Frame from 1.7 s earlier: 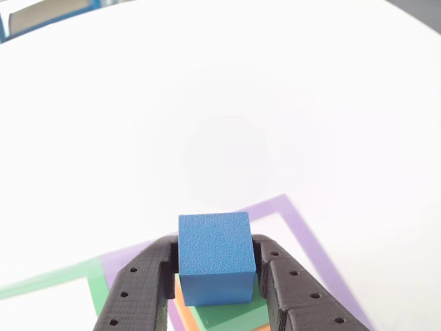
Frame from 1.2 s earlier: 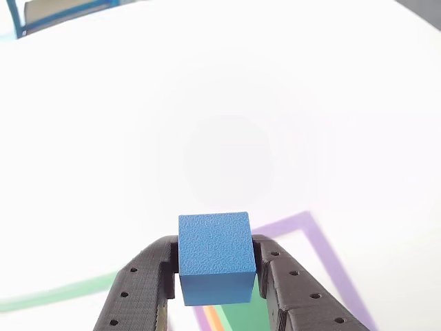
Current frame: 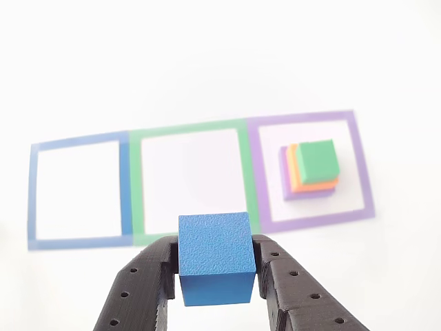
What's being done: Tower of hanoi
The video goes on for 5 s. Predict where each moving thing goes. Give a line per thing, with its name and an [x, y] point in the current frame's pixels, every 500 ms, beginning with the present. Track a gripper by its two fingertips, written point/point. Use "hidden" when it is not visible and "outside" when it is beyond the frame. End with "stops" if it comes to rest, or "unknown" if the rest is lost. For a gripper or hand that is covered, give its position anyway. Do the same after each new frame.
small blue cube: [216, 259] [216, 259] [216, 259] [216, 259] [216, 259] [216, 259] [216, 259] [213, 282] [198, 282] [172, 254] [141, 211]
green block: [317, 162] [379, 177] [434, 192] [440, 197] hidden hidden hidden hidden hidden [368, 199] [263, 158]
black robot gripper: [172, 240]/[256, 239] [172, 240]/[256, 239] [172, 240]/[256, 239] [172, 240]/[256, 239] [172, 240]/[256, 239] [172, 240]/[256, 239] [172, 240]/[256, 239] [130, 241]/[255, 239] [109, 241]/[255, 239] [112, 241]/[255, 239] [120, 241]/[255, 239]

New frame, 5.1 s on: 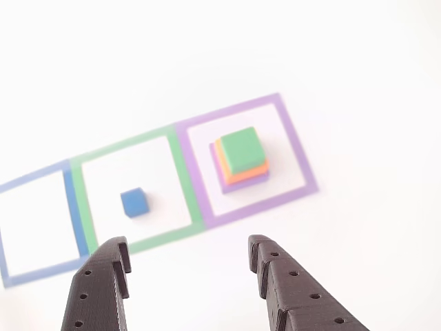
small blue cube: [135, 202] [87, 192] hidden hidden hidden hidden hidden hidden hidden hidden hidden
green block: [243, 150] [188, 120] [159, 170] [129, 221] [185, 261] [180, 244] [179, 262] [182, 261] [199, 251] stops
black robot gripper: [121, 241]/[255, 239] [121, 241]/[255, 239] [80, 247]/[255, 239] [38, 254]/[255, 239] [30, 255]/[255, 239] [30, 255]/[255, 239] [44, 252]/[255, 239] [95, 243]/[255, 239] [140, 240]/[256, 239] [146, 240]/[256, 239] [146, 240]/[256, 239]

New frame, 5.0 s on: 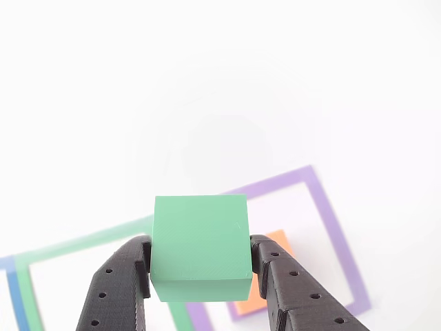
small blue cube: hidden hidden [282, 226] [332, 245] [374, 270] hidden hidden hidden hidden [428, 328] [369, 317]
green block: [201, 248] [201, 248] [201, 248] [201, 248] [201, 248] [201, 248] [201, 248] [201, 248] [195, 263] [186, 275] [189, 267]
black robot gripper: [146, 240]/[256, 239] [146, 240]/[256, 239] [146, 240]/[256, 239] [146, 240]/[256, 239] [146, 240]/[256, 239] [146, 240]/[256, 239] [146, 240]/[256, 239] [146, 240]/[256, 239] [124, 241]/[255, 239] [91, 243]/[255, 239] [110, 241]/[255, 239]

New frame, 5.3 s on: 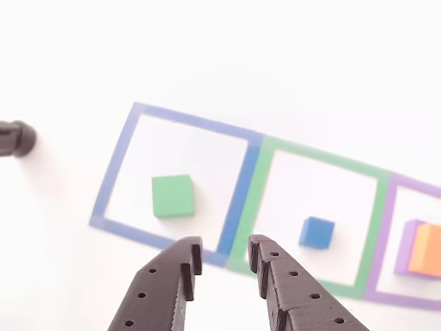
small blue cube: [316, 233] [255, 180] [232, 188] [198, 247] [170, 290] [162, 272] [164, 276] [163, 268] [167, 257] [201, 256] [215, 254]
green block: [173, 197] [132, 169] [91, 187] [40, 252] [0, 303] hidden hidden hidden hidden hidden hidden
black robot gripper: [196, 241]/[255, 239] [215, 243]/[255, 240] [153, 240]/[255, 239] [89, 247]/[255, 239] [38, 252]/[255, 239] [39, 252]/[255, 239] [46, 251]/[255, 239] [67, 247]/[255, 239] [107, 242]/[255, 239] [158, 240]/[256, 239] [172, 240]/[256, 239]

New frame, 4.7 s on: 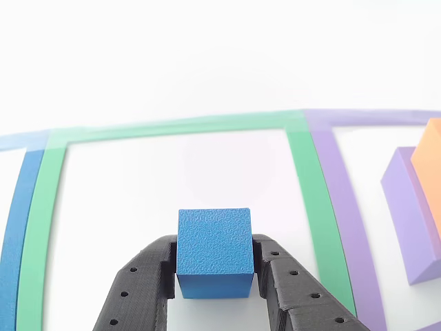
green block: hidden hidden [38, 223] [121, 158] [181, 160] [212, 217] [221, 281] [206, 308] [198, 294] [201, 280] [215, 284]

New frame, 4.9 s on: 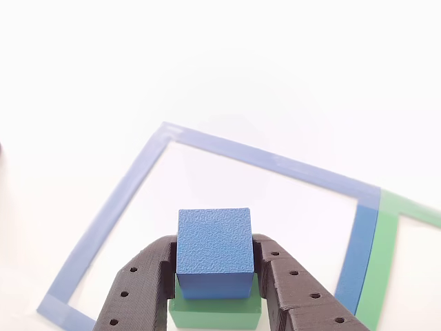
small blue cube: [215, 254] [214, 256] [213, 289] [167, 252] [131, 172] [59, 172] hidden hidden hidden hidden hidden
green block: [215, 283] [216, 289] [215, 312] [174, 266] [139, 181] [69, 179] [11, 236] hidden hidden hidden hidden
black robot gripper: [172, 240]/[256, 239] [130, 241]/[256, 239] [110, 241]/[255, 239] [178, 241]/[255, 239] [211, 242]/[255, 240] [215, 243]/[255, 240] [173, 241]/[255, 239] [97, 256]/[255, 239] [16, 275]/[255, 239] [0, 288]/[255, 239] [0, 290]/[255, 239]

